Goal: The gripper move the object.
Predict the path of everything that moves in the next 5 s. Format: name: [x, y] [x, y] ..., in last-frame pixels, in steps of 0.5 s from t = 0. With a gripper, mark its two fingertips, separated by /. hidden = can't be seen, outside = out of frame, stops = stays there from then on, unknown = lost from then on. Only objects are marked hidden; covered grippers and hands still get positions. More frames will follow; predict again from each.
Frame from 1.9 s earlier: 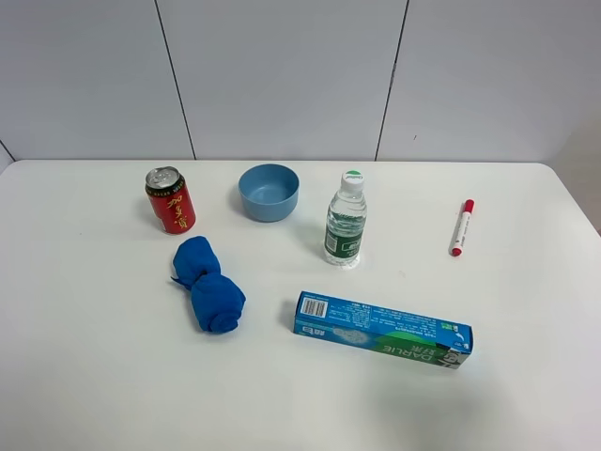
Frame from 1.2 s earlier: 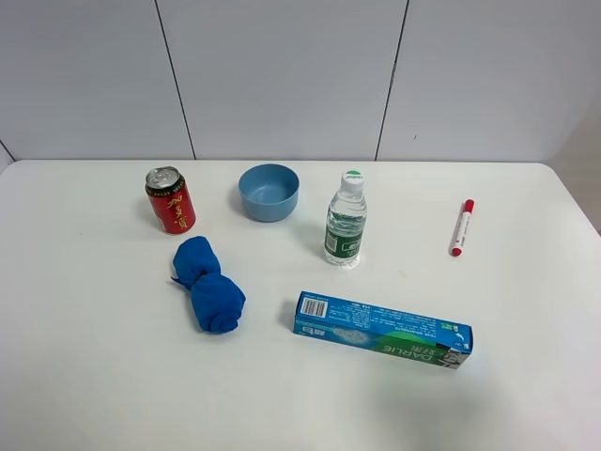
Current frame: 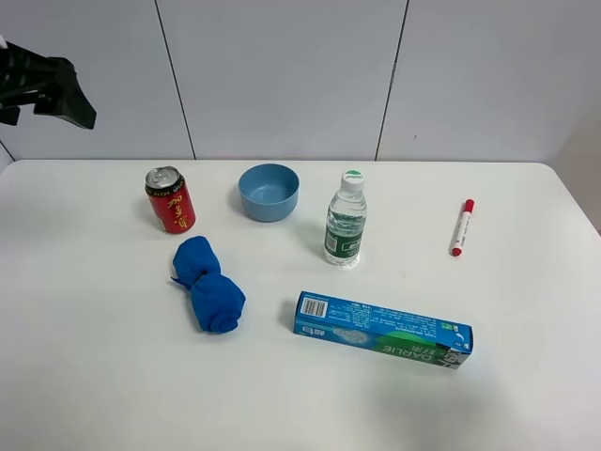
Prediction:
red drink can: [170, 200] [170, 200] [170, 200] [170, 200] [170, 200] [169, 199] [160, 190] [171, 179] [218, 176] [246, 214] [257, 232]
black robot gripper: [92, 128]/[15, 124] [152, 159]/[90, 151] [178, 180]/[125, 170] [186, 192]/[139, 179] [190, 198]/[147, 186] [190, 200]/[151, 190] [181, 188]/[142, 179] [191, 176]/[151, 169] [239, 176]/[199, 168] [267, 217]/[231, 207] [280, 236]/[243, 226]

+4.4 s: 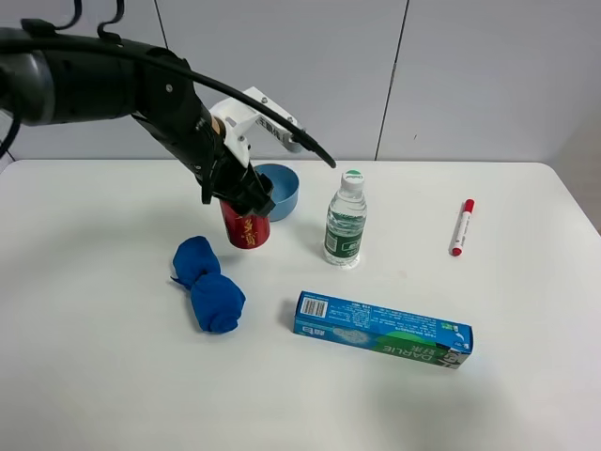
red drink can: [244, 212] [256, 230] [264, 234] stops
black robot gripper: [266, 215]/[229, 205] [279, 234]/[242, 223] [288, 239]/[250, 230] [292, 245]/[252, 232] [288, 211]/[258, 205] [163, 111]/[138, 114] outside outside outside outside outside

